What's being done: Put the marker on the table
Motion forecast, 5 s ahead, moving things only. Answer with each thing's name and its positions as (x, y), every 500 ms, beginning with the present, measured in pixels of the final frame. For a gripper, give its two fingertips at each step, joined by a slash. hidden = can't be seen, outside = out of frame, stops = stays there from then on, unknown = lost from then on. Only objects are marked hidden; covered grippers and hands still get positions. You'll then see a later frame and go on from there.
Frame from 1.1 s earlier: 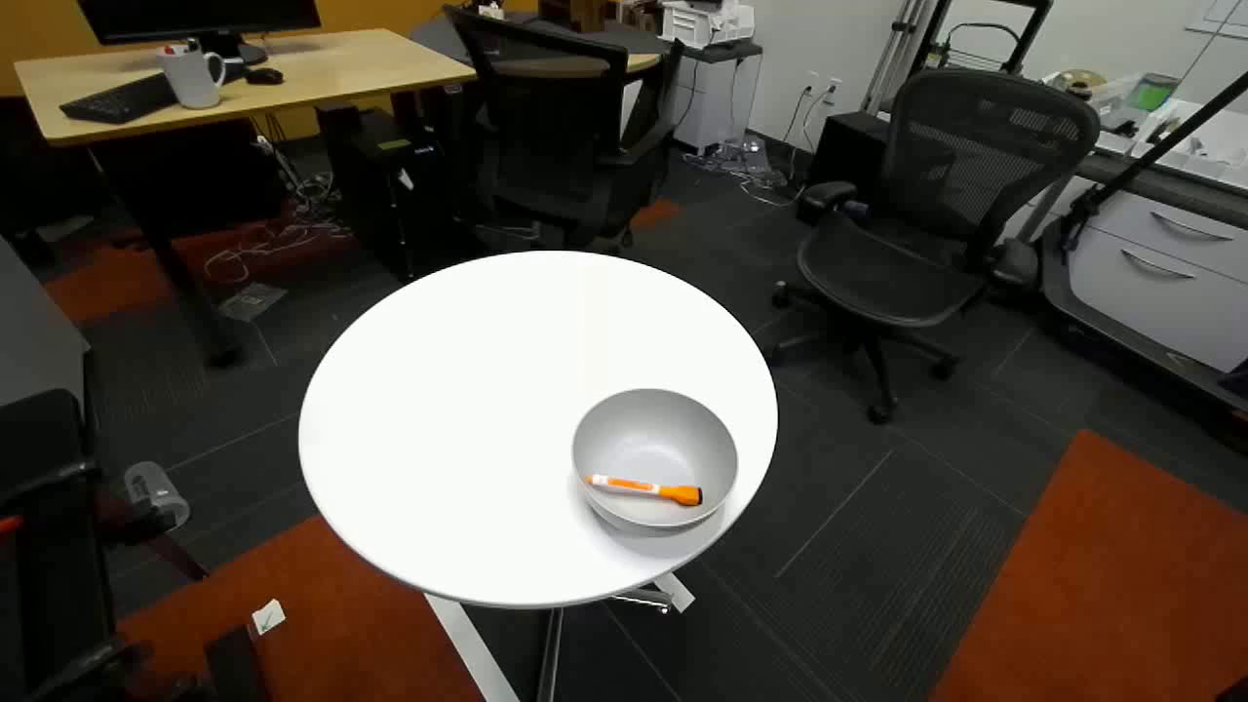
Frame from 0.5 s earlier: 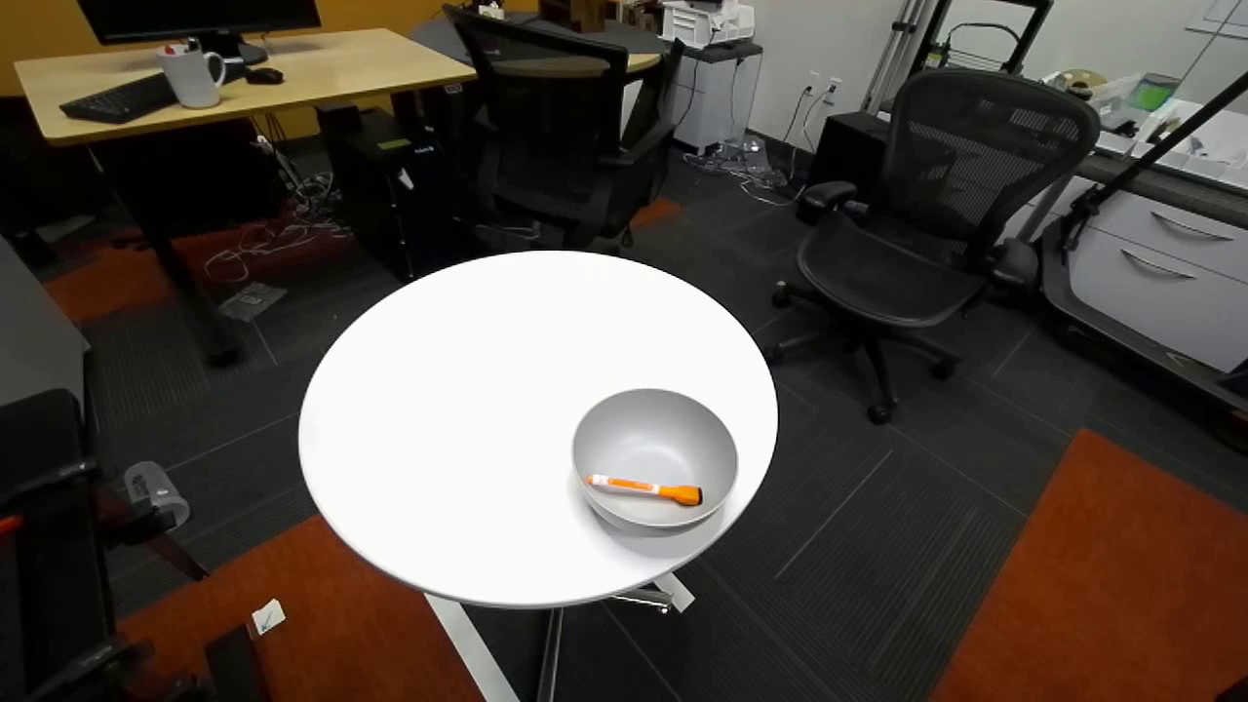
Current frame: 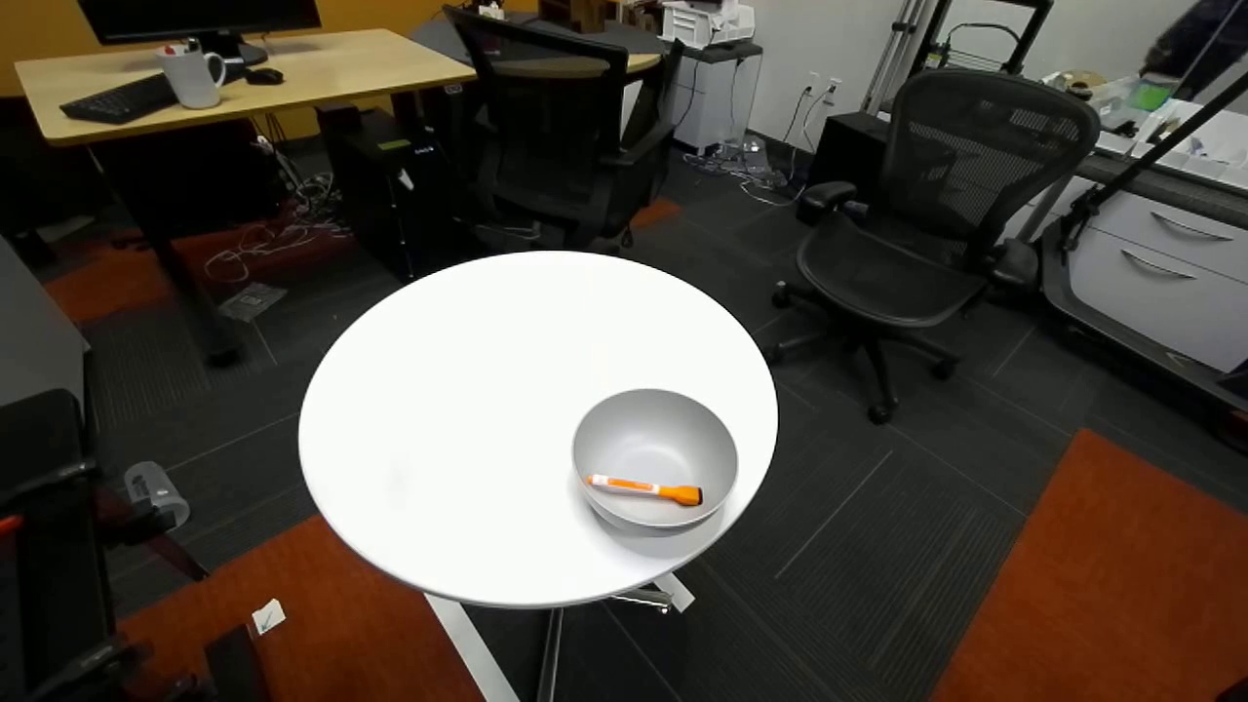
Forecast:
gripper: outside (297, 51)/outside (478, 233)/(495, 152) (533, 342)/(560, 266) (561, 398)/(589, 320) (563, 400)/(592, 322) (614, 413)/(633, 338) (627, 442)/(642, 373) (623, 469)/(638, 403) (622, 489)/(636, 425) (629, 505)/(643, 441)

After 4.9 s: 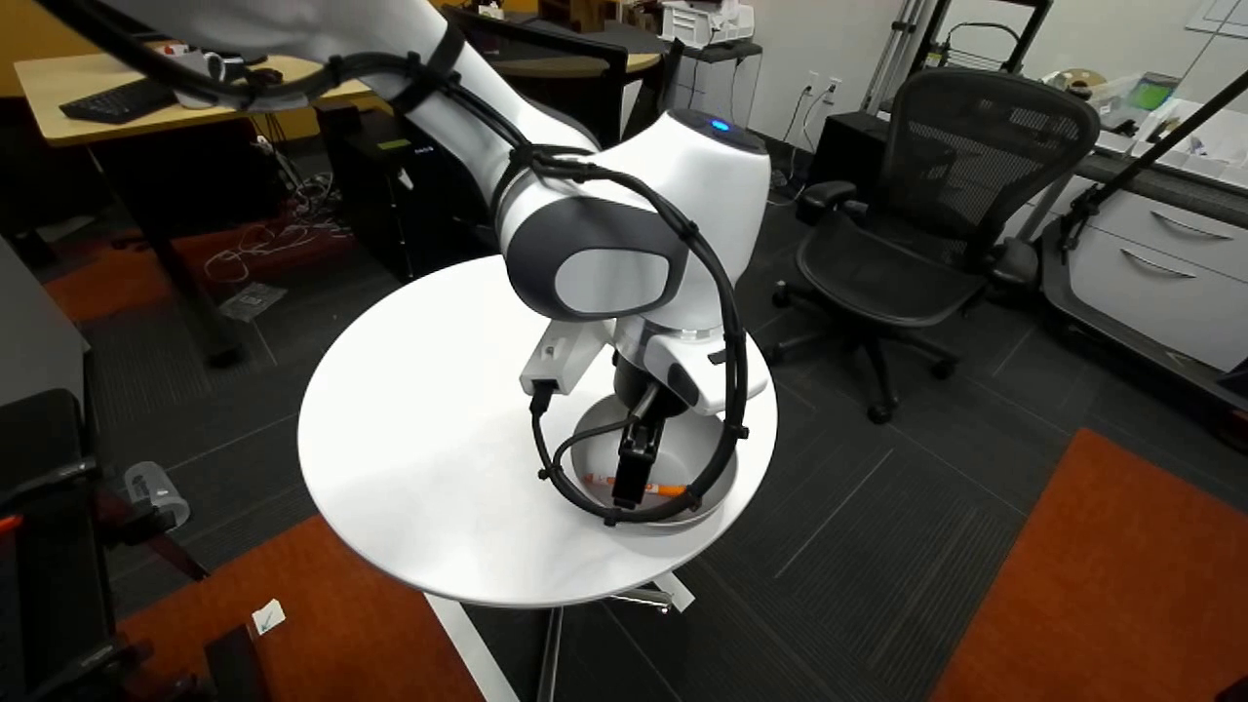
orange marker: (645, 489) (645, 489) (646, 488) (646, 473) (626, 429) (569, 397) (512, 366) (454, 340) (428, 348) (428, 377) (429, 398)
gripper: (627, 503)/(641, 439) (639, 517)/(651, 459) (649, 503)/(654, 481) (653, 489)/(655, 481) (641, 439)/(643, 430) (627, 378)/(629, 370) (539, 355)/(540, 347) (465, 349)/(467, 341) (435, 358)/(437, 351) (433, 380)/(439, 360) (434, 384)/(452, 335)

